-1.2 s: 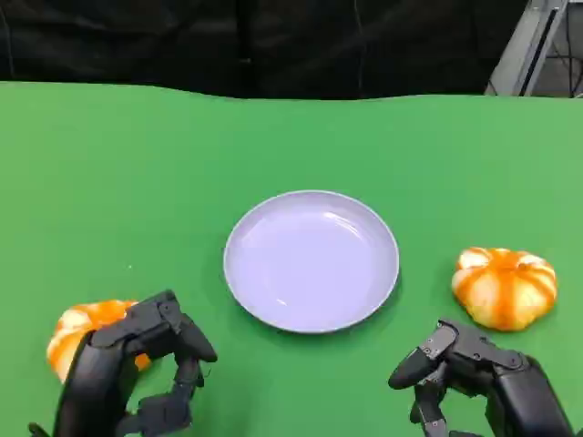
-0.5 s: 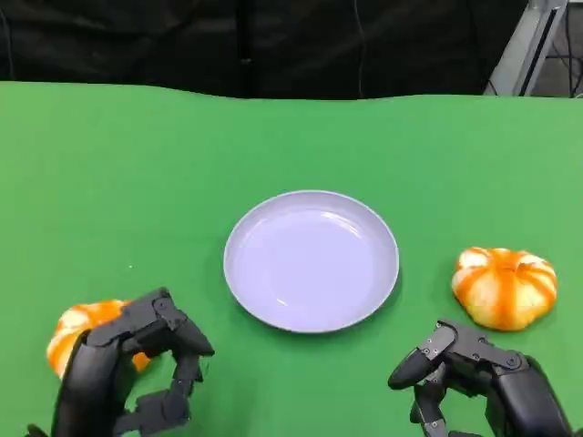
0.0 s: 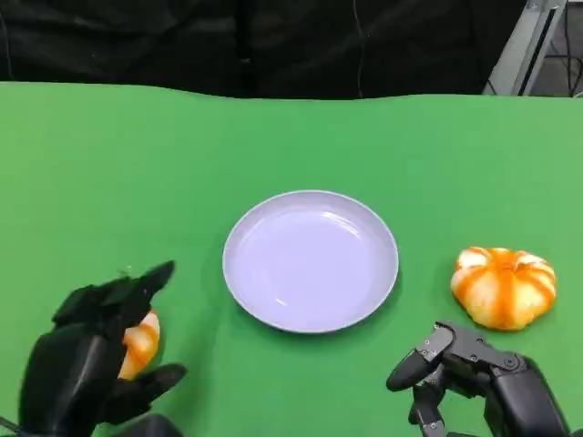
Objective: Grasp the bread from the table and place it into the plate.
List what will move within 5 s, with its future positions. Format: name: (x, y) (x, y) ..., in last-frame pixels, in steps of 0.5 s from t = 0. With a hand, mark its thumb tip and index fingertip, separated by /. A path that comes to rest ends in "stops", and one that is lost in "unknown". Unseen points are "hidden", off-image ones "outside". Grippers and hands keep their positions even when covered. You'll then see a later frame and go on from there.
orange-striped bread bun: (103, 341) (103, 341) (119, 334) (143, 308) (197, 268) (243, 253) (269, 256) (295, 260) (301, 260) stops
left robot hand: (184, 370)/(172, 264) (148, 375)/(134, 274) (143, 358)/(144, 299) (167, 333)/(169, 289) (217, 298)/(220, 253) (253, 277)/(265, 234) (268, 268)/(292, 226) (282, 259)/(320, 217) (275, 293)/(296, 225) (239, 335)/(252, 269) (205, 363)/(232, 364)
right robot hand: (438, 370)/(389, 386) (434, 368)/(384, 385) (430, 364)/(381, 380) (427, 365)/(378, 380) (424, 366)/(375, 381) (424, 368)/(374, 384) (425, 371)/(374, 387) (425, 374)/(374, 391) (425, 375)/(374, 391) (426, 374)/(375, 391) (443, 376)/(393, 393)

